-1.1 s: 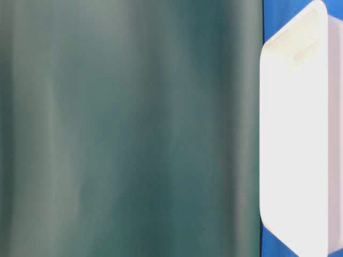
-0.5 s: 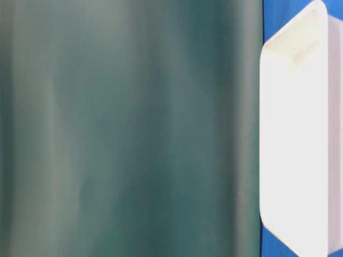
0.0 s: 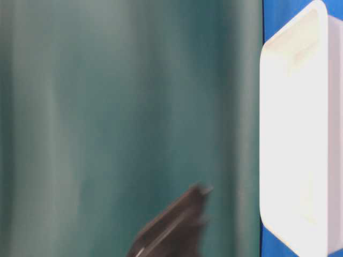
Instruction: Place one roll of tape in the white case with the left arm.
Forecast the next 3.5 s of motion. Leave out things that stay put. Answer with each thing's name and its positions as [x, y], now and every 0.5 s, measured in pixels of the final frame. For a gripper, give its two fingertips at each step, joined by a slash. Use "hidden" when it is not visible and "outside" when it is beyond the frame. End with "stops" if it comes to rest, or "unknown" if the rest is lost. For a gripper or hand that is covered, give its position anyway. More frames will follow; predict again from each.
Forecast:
red tape roll: hidden hidden hidden hidden [268, 126] [288, 141] [304, 143] [304, 143]
robot's left gripper: [184, 190]/[169, 226] outside outside outside [266, 116]/[276, 114] [291, 135]/[300, 131] [291, 140]/[313, 129] [189, 166]/[195, 160]

